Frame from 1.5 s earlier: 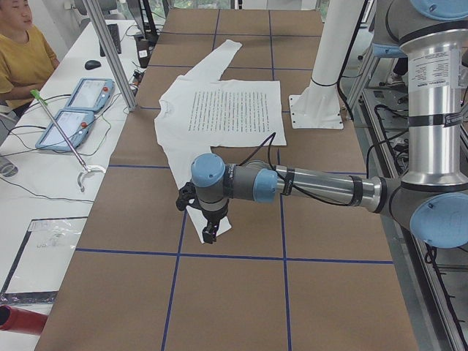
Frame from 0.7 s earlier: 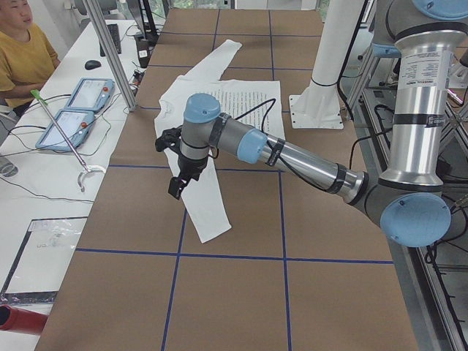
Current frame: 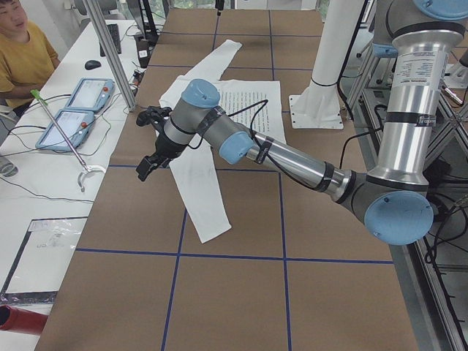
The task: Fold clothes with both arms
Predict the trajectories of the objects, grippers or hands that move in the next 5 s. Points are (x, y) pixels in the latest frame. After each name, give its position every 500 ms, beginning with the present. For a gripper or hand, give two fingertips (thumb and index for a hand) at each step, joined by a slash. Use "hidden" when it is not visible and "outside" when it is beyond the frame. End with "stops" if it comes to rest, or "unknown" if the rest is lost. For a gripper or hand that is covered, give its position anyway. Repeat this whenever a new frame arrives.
hand on the left: (39, 86)/(44, 88) (38, 87)/(44, 90) (38, 89)/(43, 92) (36, 92)/(41, 95) (34, 95)/(38, 99) (32, 96)/(36, 101) (30, 100)/(33, 105) (26, 105)/(30, 110) (23, 109)/(26, 115) stops
robot's left gripper: (141, 179)/(162, 167) (145, 178)/(166, 165) (151, 180)/(171, 167) (153, 183)/(173, 169) (153, 183)/(173, 170) (153, 184)/(173, 170) (153, 186)/(173, 172) (153, 187)/(173, 173) (153, 189)/(173, 175) stops
robot's right gripper: (219, 16)/(217, 10) (222, 34)/(221, 29) (228, 41)/(227, 37) (229, 44)/(229, 40) (228, 44)/(228, 42) (223, 37)/(223, 37) (213, 26)/(213, 26) (199, 28)/(199, 28) (187, 48)/(188, 48) (180, 84)/(180, 84) (183, 103)/(186, 97)

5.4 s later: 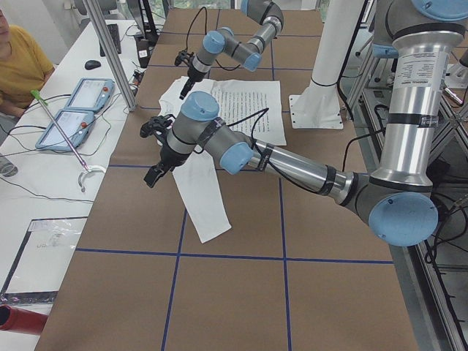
white long-sleeved printed shirt: (212, 127) (212, 127) (212, 127) (212, 127) (212, 127) (212, 127) (212, 127) (213, 124) (214, 121) (215, 118) (219, 115)
robot's left gripper: (151, 185)/(170, 171) (176, 191)/(191, 175) (202, 216)/(215, 200) (214, 223)/(227, 208) (218, 227)/(231, 213) (224, 229)/(231, 221) (227, 224)/(228, 224) (199, 193)/(199, 193) (171, 143)/(172, 143) (180, 97)/(180, 97) (199, 75)/(200, 75)
robot's right gripper: (182, 99)/(189, 89) (201, 64)/(205, 55) (213, 41)/(212, 32) (216, 38)/(214, 30) stops

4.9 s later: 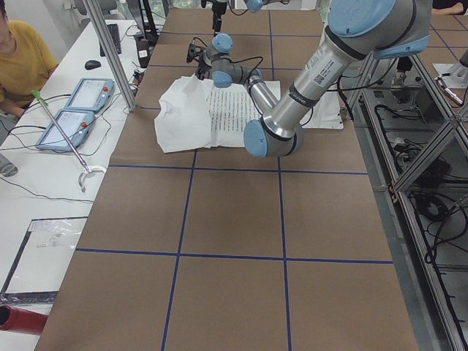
hand on the left: (21, 110)/(25, 115) (31, 96)/(36, 100) (27, 77)/(33, 81) (19, 63)/(25, 67) (14, 56)/(19, 61) (9, 51)/(14, 55) stops
hand on the right: outside outside (26, 67)/(27, 75) (22, 63)/(22, 71) (15, 56)/(12, 63) (7, 50)/(3, 56) stops
robot's left gripper: (197, 76)/(197, 75) (216, 73)/(216, 72) (219, 79)/(222, 69) (219, 97)/(227, 84) (237, 123)/(243, 109) (265, 145)/(268, 132) (282, 148)/(283, 136) (284, 148)/(285, 140) (284, 145)/(284, 143) (283, 140)/(283, 139) (283, 131)/(283, 131)
robot's right gripper: (216, 38)/(214, 31) (216, 38)/(214, 31) (215, 40)/(214, 33) (222, 54)/(223, 46) (253, 65)/(254, 58) (268, 71)/(268, 63) (269, 72)/(269, 63) (269, 71)/(269, 63) (269, 72)/(269, 64) (269, 75)/(269, 67) (273, 80)/(273, 74)

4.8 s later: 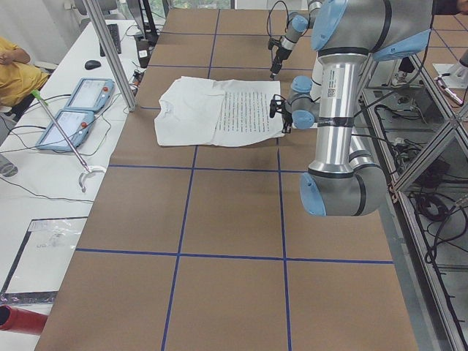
robot's left gripper: (283, 133)/(283, 133) (283, 130)/(283, 130) (283, 130)/(283, 130) (283, 129)/(283, 129) (283, 129)/(283, 129) (283, 128)/(283, 128) (292, 111)/(292, 111) (289, 88)/(289, 88) (248, 91)/(248, 91) (208, 98)/(208, 98) (184, 116)/(185, 116)
robot's right gripper: (271, 78)/(271, 72) (275, 82)/(274, 77) (275, 84)/(274, 80) (274, 85)/(274, 81) (275, 85)/(274, 82) (274, 84)/(274, 83) (279, 64)/(279, 64) (277, 43)/(277, 43) (255, 36)/(255, 36) (228, 39)/(228, 39) (207, 55)/(207, 55)

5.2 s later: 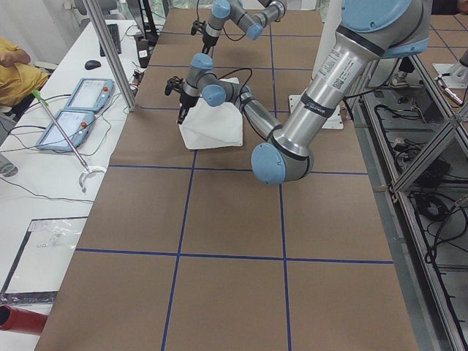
white long-sleeved printed shirt: (211, 114) (211, 114) (211, 114) (211, 114) (211, 114) (211, 114) (211, 114) (210, 115) (201, 124) (189, 136) (185, 141)
robot's left gripper: (180, 125)/(180, 124) (181, 139)/(182, 139) (186, 140)/(187, 139) (191, 140)/(195, 132) (216, 145)/(221, 131) (231, 146)/(235, 132) (237, 147)/(240, 137) (237, 144)/(238, 142) (208, 157)/(208, 157) (153, 166)/(153, 166) (137, 160)/(140, 156)
robot's right gripper: (202, 62)/(202, 62) (199, 71)/(199, 71) (199, 74)/(200, 72) (199, 75)/(202, 66) (202, 74)/(205, 64) (202, 75)/(205, 65) (203, 75)/(205, 65) (203, 76)/(205, 66) (203, 78)/(205, 68) (205, 81)/(207, 71) (206, 85)/(209, 76)

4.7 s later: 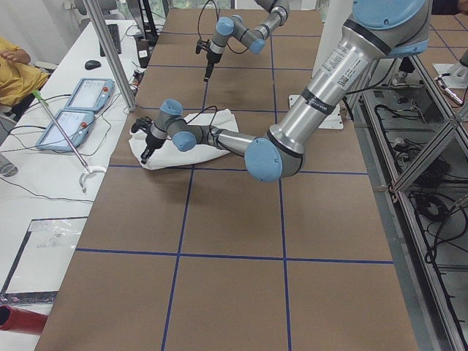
white long-sleeved printed shirt: (185, 140) (184, 142) (184, 143) (184, 144) (184, 144) (187, 140) (199, 127) (210, 115) (212, 113) stops
hand on the left: (10, 52)/(16, 56) (11, 60)/(18, 65) (13, 69)/(20, 74) (15, 69)/(22, 73) (18, 62)/(26, 65) (22, 57)/(31, 61) (24, 54)/(33, 57) (25, 50)/(35, 53) (24, 46)/(35, 50) stops
hand on the right: (10, 52)/(4, 56) (12, 57)/(10, 63) (15, 63)/(16, 70) (23, 66)/(22, 74) (35, 68)/(32, 75) (44, 70)/(43, 76) stops
robot's left gripper: (143, 163)/(144, 162) (137, 161)/(144, 154) (141, 163)/(153, 150) (142, 163)/(154, 151) (143, 164)/(154, 152) (142, 164)/(154, 152) (143, 165)/(154, 152) (144, 165)/(155, 152) (145, 165)/(156, 152) (146, 167)/(158, 154) (149, 169)/(160, 157)
robot's right gripper: (206, 82)/(208, 72) (204, 89)/(208, 81) (197, 108)/(202, 101) (195, 117)/(199, 111) (196, 118)/(199, 113) (197, 116)/(197, 116) (204, 108)/(204, 108) (224, 91)/(224, 91) (229, 90)/(230, 87) (223, 106)/(224, 95) (227, 107)/(226, 94)

